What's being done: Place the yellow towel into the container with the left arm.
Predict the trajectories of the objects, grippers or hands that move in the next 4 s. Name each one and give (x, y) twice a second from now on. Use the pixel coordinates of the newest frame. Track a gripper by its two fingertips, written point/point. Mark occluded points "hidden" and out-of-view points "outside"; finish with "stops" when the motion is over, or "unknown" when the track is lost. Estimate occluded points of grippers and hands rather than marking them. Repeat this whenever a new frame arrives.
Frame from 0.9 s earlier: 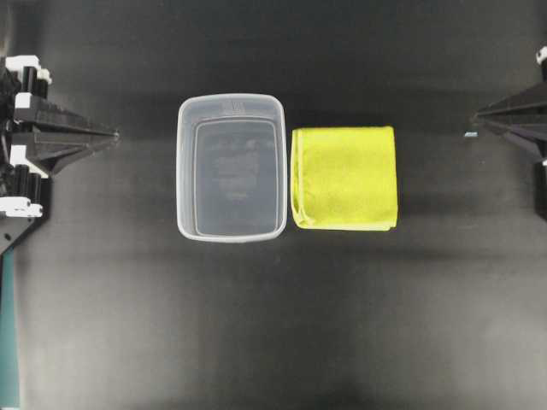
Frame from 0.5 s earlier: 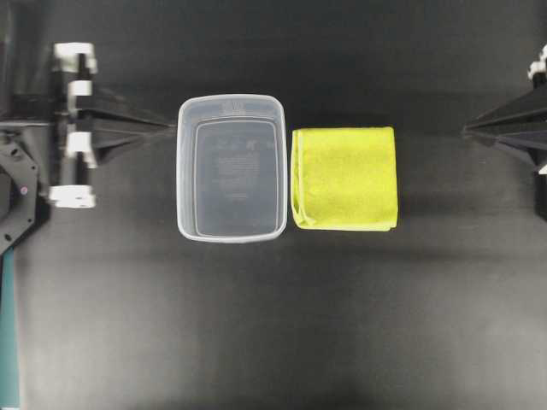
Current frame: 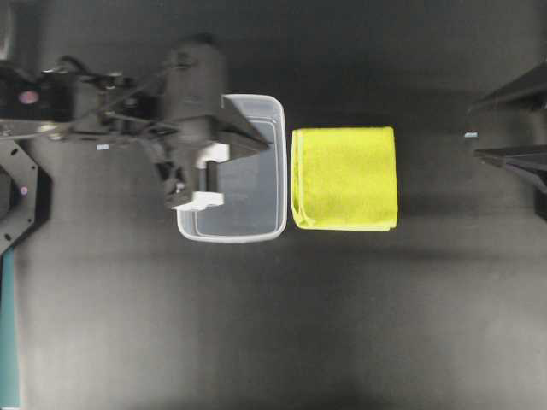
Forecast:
yellow towel: (344, 179) (344, 179) (344, 179) (344, 179) (351, 179) (299, 170) (250, 164) (225, 166) (227, 177)
left gripper: (268, 143)/(268, 148) (339, 120)/(326, 165) (348, 127)/(337, 181) (344, 141)/(338, 196) (344, 163)/(341, 181) (291, 156)/(288, 165) (243, 151)/(240, 159) (224, 142)/(220, 162) (239, 128)/(231, 175)
right gripper: (468, 108)/(474, 153) (516, 84)/(523, 140) outside outside outside outside outside outside outside

